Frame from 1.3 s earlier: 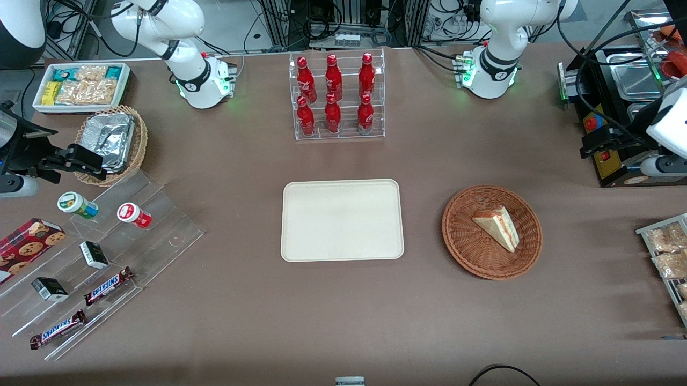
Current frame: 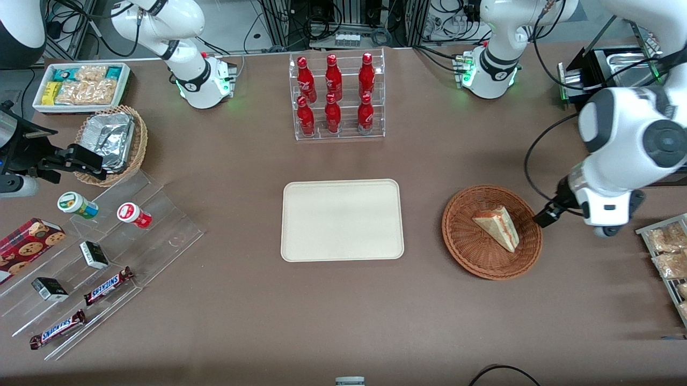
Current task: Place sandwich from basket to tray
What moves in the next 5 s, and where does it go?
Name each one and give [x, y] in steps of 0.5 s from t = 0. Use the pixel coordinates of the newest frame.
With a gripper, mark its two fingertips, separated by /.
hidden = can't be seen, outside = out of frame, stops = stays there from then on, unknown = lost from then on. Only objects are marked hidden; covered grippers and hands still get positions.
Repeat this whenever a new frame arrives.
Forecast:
triangular sandwich: [498, 228] [498, 228] [498, 228] [498, 228] [499, 230] [510, 216] [463, 210] [394, 218] [372, 219] [353, 220] [353, 220]
gripper: [537, 220]/[557, 196] [505, 221]/[522, 199] [499, 224]/[515, 203] [495, 227]/[510, 208] [495, 223]/[500, 217] [512, 205]/[515, 201] [458, 189]/[463, 186] [388, 197]/[393, 196] [353, 202]/[358, 201] [353, 207]/[358, 207] [343, 211]/[365, 208]

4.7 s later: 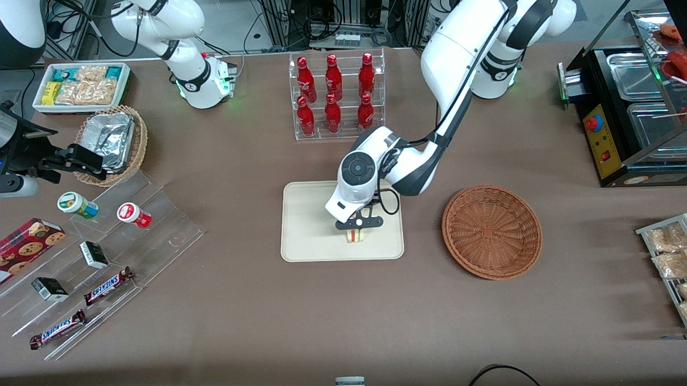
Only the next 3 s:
gripper: [351, 208]/[360, 207] [346, 208]/[377, 201] [428, 194]/[463, 176] [507, 194]/[542, 173] [580, 190]/[615, 168] [615, 159]/[653, 144] [612, 128]/[656, 123]

